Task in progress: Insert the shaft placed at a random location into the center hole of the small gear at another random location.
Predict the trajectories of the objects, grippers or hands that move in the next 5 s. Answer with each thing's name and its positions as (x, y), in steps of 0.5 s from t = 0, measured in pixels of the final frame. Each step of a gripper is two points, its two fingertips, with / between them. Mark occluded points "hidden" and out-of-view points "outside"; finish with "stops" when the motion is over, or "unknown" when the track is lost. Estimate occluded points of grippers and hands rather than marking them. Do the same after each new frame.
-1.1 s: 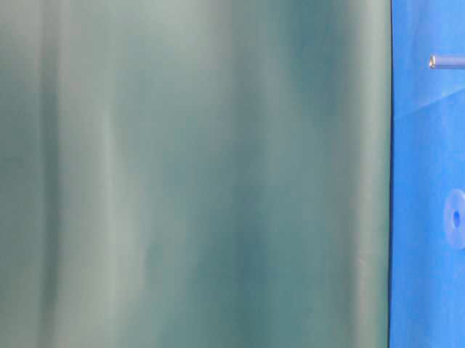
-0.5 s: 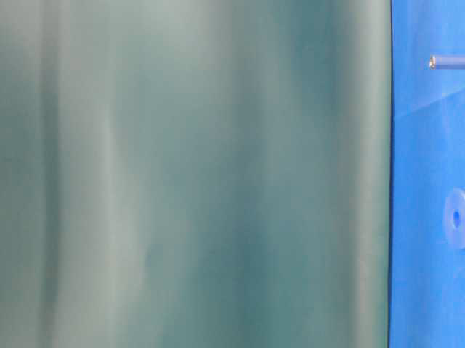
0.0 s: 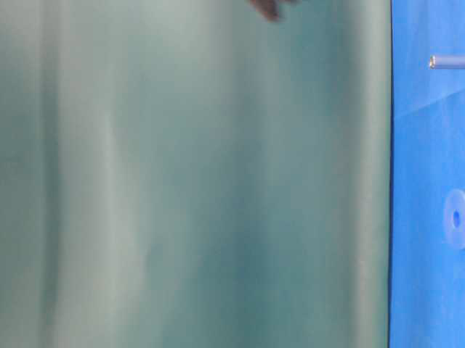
metal shaft: (453, 62) (453, 62) (453, 62) (439, 61) (403, 60) (374, 74) (378, 151) (387, 215) (417, 220) (435, 221) hidden
black robot gripper: (294, 1)/(275, 17) (414, 52)/(383, 55) (449, 70)/(425, 68) (426, 69)/(417, 69) (386, 69)/(379, 70) (354, 84)/(349, 84) (357, 161)/(352, 159) (365, 225)/(361, 222) (395, 230)/(390, 229) (416, 233)/(411, 231) (443, 231)/(437, 229)

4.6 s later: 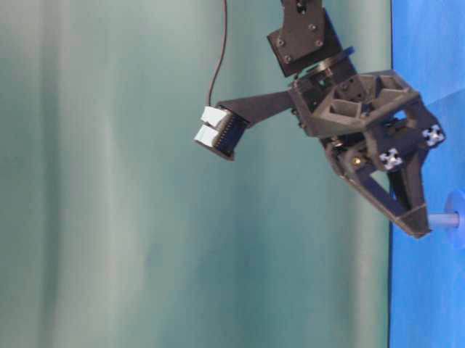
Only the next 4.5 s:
metal shaft: (441, 220) hidden hidden hidden (454, 219) stops
black robot gripper: (424, 233)/(418, 231) (450, 230)/(444, 228) (453, 230)/(448, 228) (460, 236)/(428, 220) (368, 230)/(349, 219) (341, 217)/(331, 210) (327, 189)/(320, 185) (321, 141)/(307, 138) (320, 137)/(306, 135) (320, 137)/(306, 135)

